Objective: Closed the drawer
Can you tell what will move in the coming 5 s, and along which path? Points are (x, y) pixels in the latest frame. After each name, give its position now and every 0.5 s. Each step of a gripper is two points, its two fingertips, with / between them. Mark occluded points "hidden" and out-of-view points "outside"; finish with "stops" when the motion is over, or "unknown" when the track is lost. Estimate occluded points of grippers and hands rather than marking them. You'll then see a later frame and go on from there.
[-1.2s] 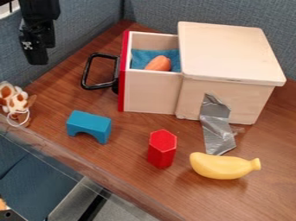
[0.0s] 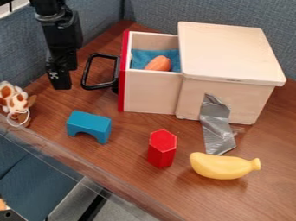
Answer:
wooden drawer with red front and black handle: (148, 72) (148, 72) (148, 72) (150, 73) (151, 73) (151, 73) (151, 73) (151, 73) (162, 74) (170, 74) (179, 75)
orange toy carrot: (158, 65) (158, 65) (158, 65) (160, 65) (161, 65) (161, 65) (161, 65) (161, 65) (172, 66) (179, 66) hidden
black robot gripper: (62, 88)/(70, 69) (64, 92)/(72, 73) (66, 95)/(74, 77) (73, 93)/(80, 75) (72, 90)/(80, 72) (67, 88)/(76, 70) (59, 81)/(68, 63) (70, 94)/(77, 76) (84, 102)/(90, 84) (91, 105)/(98, 87) (100, 105)/(107, 88)

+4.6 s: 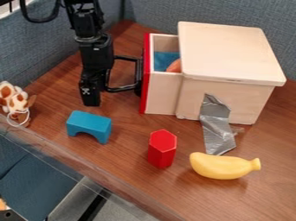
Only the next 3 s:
wooden drawer with red front and black handle: (170, 74) (181, 75) (191, 75) (202, 76) stops
black robot gripper: (92, 105)/(99, 88) (103, 105)/(109, 88) (114, 105)/(120, 88) (125, 105)/(131, 89) (121, 92)/(126, 77) (113, 74)/(114, 59) (106, 58)/(98, 42)

